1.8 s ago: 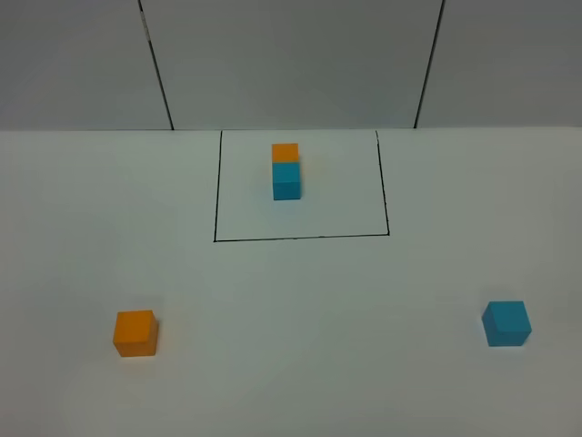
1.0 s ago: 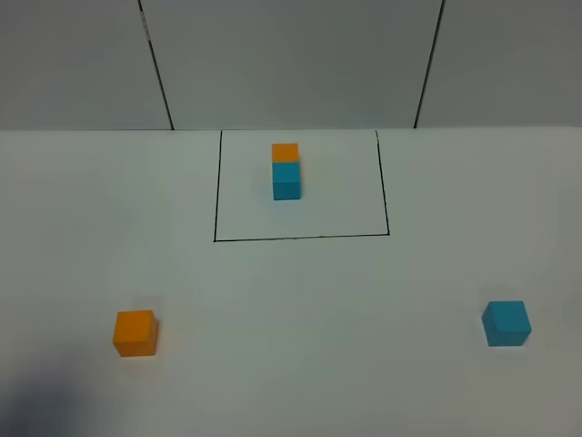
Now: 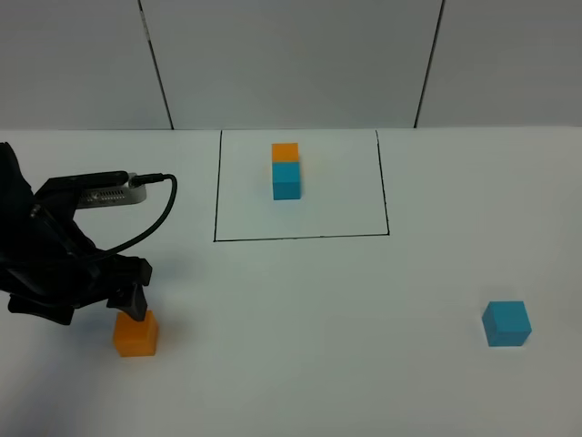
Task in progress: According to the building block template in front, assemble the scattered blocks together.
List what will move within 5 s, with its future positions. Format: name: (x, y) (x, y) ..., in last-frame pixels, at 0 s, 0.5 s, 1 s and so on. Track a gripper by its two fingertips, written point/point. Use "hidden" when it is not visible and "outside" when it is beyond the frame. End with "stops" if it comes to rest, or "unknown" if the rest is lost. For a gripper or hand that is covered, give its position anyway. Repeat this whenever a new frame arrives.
orange cube: (135, 333) (135, 333) (135, 333) (139, 305) (219, 251) (268, 254) (274, 269) (274, 276) stops
left gripper: (140, 319)/(66, 323) (150, 329)/(81, 332) (160, 340)/(96, 340) (160, 309)/(114, 302) (233, 268)/(208, 246) (273, 276)/(265, 247) (276, 290)/(273, 260) (276, 298)/(274, 267) (280, 286)/(273, 259) (255, 241)/(238, 221) (140, 162)/(119, 146)

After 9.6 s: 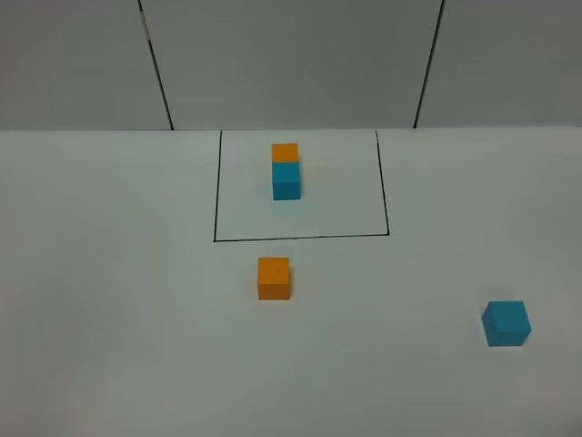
blue cube: (507, 323) (507, 323) (507, 323) (500, 324) (496, 310) (420, 258) (366, 266) (322, 275) (316, 280) (314, 279) (312, 279)
right gripper: outside outside (463, 323)/(545, 323) (473, 328)/(528, 328) (476, 313)/(524, 311) (415, 285)/(422, 254) (363, 293)/(366, 261) (320, 302)/(322, 269) (316, 308)/(317, 272) stops

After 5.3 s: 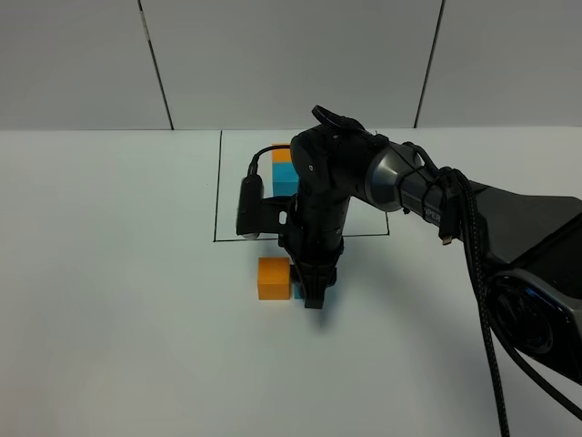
right gripper: (313, 307)/(313, 271) (310, 307)/(310, 271) (308, 309)/(308, 270) (303, 304)/(306, 260) (321, 248)/(331, 228) (403, 185)/(427, 191) (434, 244)/(458, 258) (406, 256)/(429, 264) (312, 273)/(318, 246) (295, 304)/(300, 261) (287, 310)/(291, 266)

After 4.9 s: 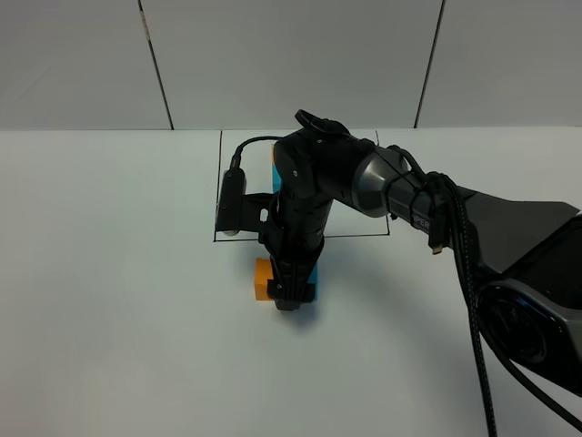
orange cube: (270, 279) (269, 279) hidden hidden hidden hidden hidden hidden (294, 259) stops
blue cube: (302, 278) (301, 281) (301, 273) (294, 256) (296, 271) (296, 284) stops
right gripper: (287, 309)/(291, 264) (287, 316)/(290, 274) (276, 282)/(306, 256) (272, 257)/(314, 252) (276, 272)/(317, 269) (277, 285)/(316, 283) (267, 284)/(322, 284) (252, 274)/(333, 272) (295, 234)/(378, 225) (401, 158)/(485, 151) (491, 163)/(573, 160)

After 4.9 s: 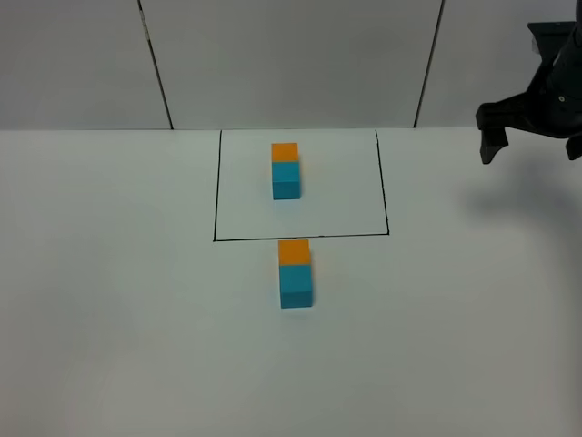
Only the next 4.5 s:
right gripper: (486, 163)/(571, 159) (521, 165)/(580, 162) outside outside outside outside outside outside outside outside

